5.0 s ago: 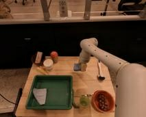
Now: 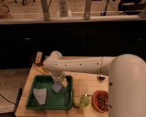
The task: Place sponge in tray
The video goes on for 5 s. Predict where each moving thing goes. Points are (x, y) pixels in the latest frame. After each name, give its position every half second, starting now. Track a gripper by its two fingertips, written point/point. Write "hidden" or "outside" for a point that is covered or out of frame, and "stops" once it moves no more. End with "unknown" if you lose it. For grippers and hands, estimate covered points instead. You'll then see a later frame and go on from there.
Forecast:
blue sponge: (58, 87) (58, 87) (58, 88) (59, 88) (59, 88) (59, 88) (60, 89) (60, 89) (60, 89) stops
robot's right gripper: (61, 86)/(61, 86) (61, 87)/(60, 86) (61, 87)/(59, 87) (61, 88)/(59, 87) (62, 88)/(59, 88) (63, 89)/(60, 88) (63, 89)/(60, 88) (63, 89)/(60, 89) (64, 89)/(61, 89) stops

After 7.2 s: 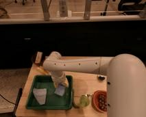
robot's right gripper: (65, 89)/(60, 89) (68, 89)/(55, 90) (69, 89)/(53, 90) stops

